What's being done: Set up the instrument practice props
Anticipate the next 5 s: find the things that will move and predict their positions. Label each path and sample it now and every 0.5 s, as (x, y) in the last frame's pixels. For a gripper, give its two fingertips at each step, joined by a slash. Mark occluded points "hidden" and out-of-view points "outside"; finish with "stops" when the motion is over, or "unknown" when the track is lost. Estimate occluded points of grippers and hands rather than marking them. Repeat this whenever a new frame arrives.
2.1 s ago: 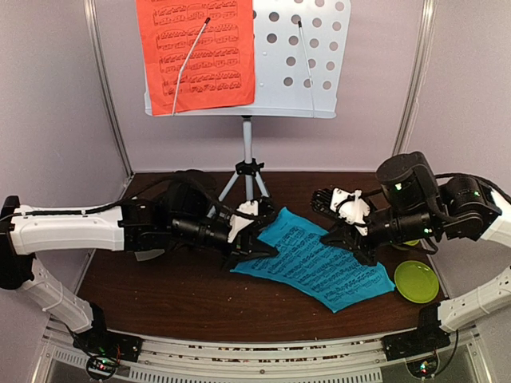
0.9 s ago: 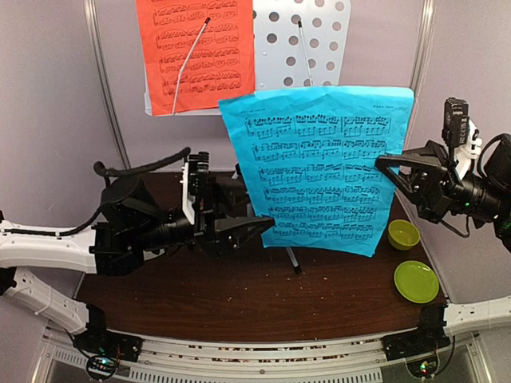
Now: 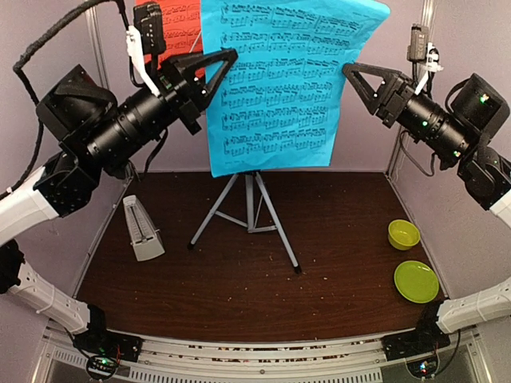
blue sheet music: (280, 79) (263, 65) (246, 51) (237, 42) (236, 41) (236, 40) (236, 39) (243, 37) (268, 41) (290, 47) (297, 47)
robot's left gripper: (233, 52)/(233, 52) (201, 13)/(202, 13) (200, 9)/(201, 9) (195, 6)/(195, 6) (191, 5)/(191, 5) (192, 5)/(193, 5) (194, 4)/(194, 4) (192, 0)/(192, 0) (237, 6)/(237, 6) (262, 17)/(262, 17) (268, 16)/(269, 16)
robot's right gripper: (346, 66)/(352, 65) (332, 55)/(344, 58) (302, 57)/(316, 59) (302, 53)/(309, 54) (304, 52)/(304, 52) (302, 51)/(307, 51) (299, 54)/(300, 54) (301, 55)/(302, 55) (296, 52)/(297, 52) stops

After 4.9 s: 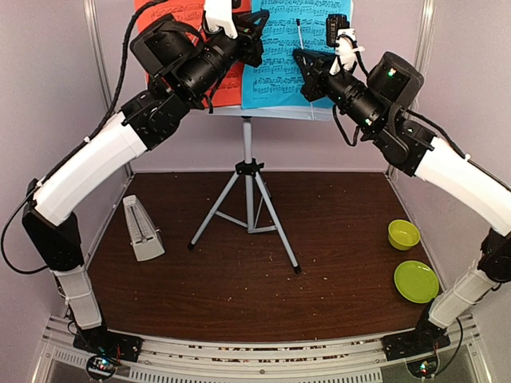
white metronome: (143, 231) (143, 231) (143, 231) (143, 231) (143, 231) (143, 231) (143, 231) (143, 231) (153, 241) (173, 258) (219, 262)
clear plastic metronome cover: (138, 223) (138, 223) (138, 223) (138, 223) (138, 223) (138, 223) (138, 223) (138, 223) (148, 233) (167, 249) (215, 254)
robot's left gripper: (266, 14)/(267, 14) (272, 21)/(272, 21) (259, 17)/(284, 26) (188, 22)/(231, 33) (123, 141)/(157, 140) (104, 200)/(135, 190) (122, 212)/(147, 206) (125, 214)/(142, 210) (124, 219)/(140, 217) (154, 234)/(171, 237) (209, 232)/(228, 236)
robot's right gripper: (295, 52)/(296, 51) (288, 53)/(303, 50) (293, 48)/(316, 45) (323, 46)/(355, 50) (337, 43)/(351, 61) (322, 72)/(341, 87) (334, 139)/(364, 144) (331, 165)/(360, 169) (328, 162)/(356, 164) (323, 164)/(350, 164) (325, 164)/(351, 166)

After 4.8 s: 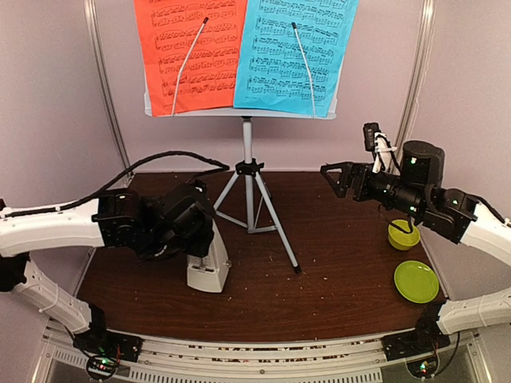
white metronome: (208, 260) (242, 267) (250, 270) (250, 270) (252, 270) (265, 273) (270, 274) stops
clear plastic metronome cover: (204, 251) (240, 258) (248, 263) (248, 263) (250, 263) (267, 266) (274, 268) (274, 268) (274, 268) (277, 266) (280, 266)
robot's left gripper: (191, 230)/(210, 234) (229, 241)/(248, 244) (230, 240)/(266, 244) (195, 239)/(230, 240) (204, 256)/(235, 261) (228, 277)/(249, 285) (229, 273)/(247, 281) (206, 269)/(226, 283) (220, 270)/(237, 292) (230, 272)/(242, 298) (239, 272)/(249, 298)
robot's right gripper: (323, 169)/(349, 168) (339, 119)/(360, 132) (340, 105)/(355, 124) (338, 108)/(348, 128) (343, 123)/(350, 141) (327, 185)/(343, 194) (291, 226)/(318, 221) (266, 249)/(301, 238) (248, 253)/(281, 241) (260, 252)/(279, 244) (264, 252)/(282, 243)

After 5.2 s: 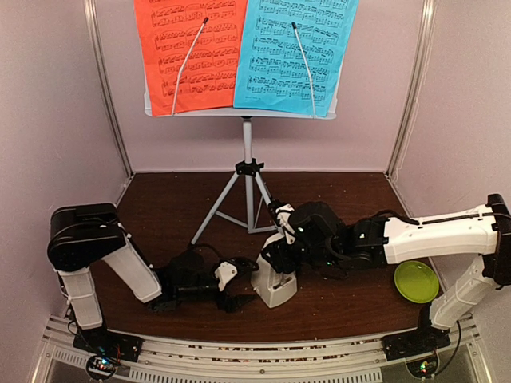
white metronome: (274, 273) (273, 273) (273, 273) (272, 273) (271, 274) (271, 274) (266, 277) (251, 282) (244, 281) stops
clear plastic metronome cover: (281, 266) (281, 266) (280, 265) (279, 265) (278, 267) (278, 267) (269, 270) (247, 276) (235, 275) stops
robot's left gripper: (247, 271)/(256, 296) (247, 273)/(253, 289) (250, 270)/(257, 290) (246, 276)/(252, 291) (233, 267)/(241, 286) (220, 264)/(231, 273) (207, 252)/(220, 259) (214, 264)/(237, 280) (220, 254)/(252, 272) (226, 256)/(256, 273) (238, 258)/(260, 270)
robot's right gripper: (263, 252)/(282, 243) (263, 253)/(281, 244) (263, 253)/(281, 244) (261, 252)/(281, 243) (299, 227)/(320, 222) (303, 264)/(312, 261) (285, 282)/(292, 279) (263, 302)/(269, 299) (262, 295)/(271, 290) (276, 282)/(294, 273) (282, 277)/(309, 266)

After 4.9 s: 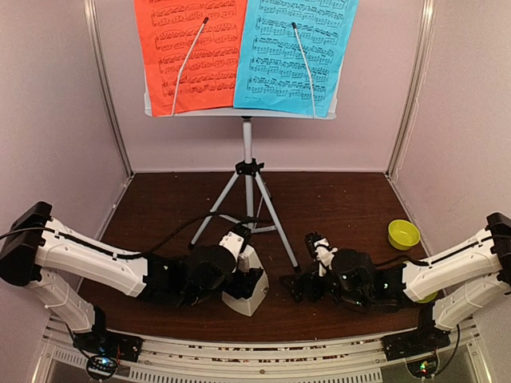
white metronome: (245, 282) (241, 284) (240, 277) (240, 268) (240, 266) (242, 259) (250, 254) (248, 257) (249, 268) (259, 277) (259, 279)
clear plastic metronome cover: (236, 275) (232, 277) hidden hidden hidden hidden hidden hidden hidden (250, 271) (250, 273)
robot's left gripper: (236, 258)/(261, 271) (237, 260)/(258, 275) (244, 253)/(263, 276) (242, 241)/(261, 265) (243, 240)/(263, 265) (238, 233)/(260, 258) (239, 231)/(261, 257) (240, 230)/(262, 256) (239, 240)/(259, 261) (259, 254)/(276, 273) (259, 255)/(277, 276)
robot's right gripper: (281, 279)/(307, 267) (279, 284)/(296, 274) (266, 289)/(278, 279) (262, 289)/(271, 279) (258, 279)/(261, 277) (263, 271)/(263, 271) (273, 264)/(274, 264) (277, 262)/(277, 263) (299, 263)/(307, 263) (307, 253)/(323, 248) (302, 244)/(321, 238)

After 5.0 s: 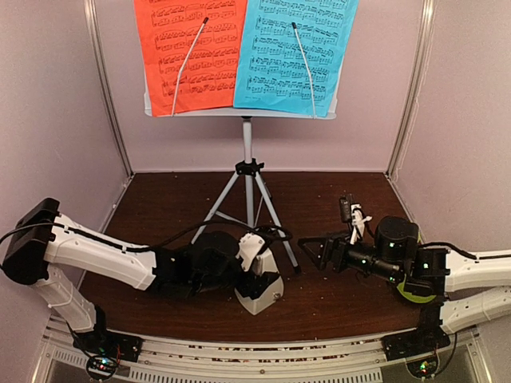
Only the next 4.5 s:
clear plastic metronome cover: (250, 273) (250, 273) (250, 273) (250, 273) (250, 273) (250, 272) (249, 271) (244, 269) (217, 261) (164, 254)
robot's left gripper: (258, 253)/(278, 275) (243, 247)/(264, 272) (242, 251)/(260, 273) (247, 251)/(259, 266) (247, 251)/(257, 264) (249, 249)/(260, 262) (245, 251)/(255, 264) (243, 254)/(252, 268) (203, 226)/(215, 235) (150, 231)/(163, 233)
robot's right gripper: (300, 242)/(319, 236) (281, 235)/(303, 231) (263, 245)/(283, 240) (260, 247)/(279, 244) (260, 248)/(279, 244) (259, 247)/(278, 244) (257, 250)/(273, 246) (262, 249)/(277, 247) stops

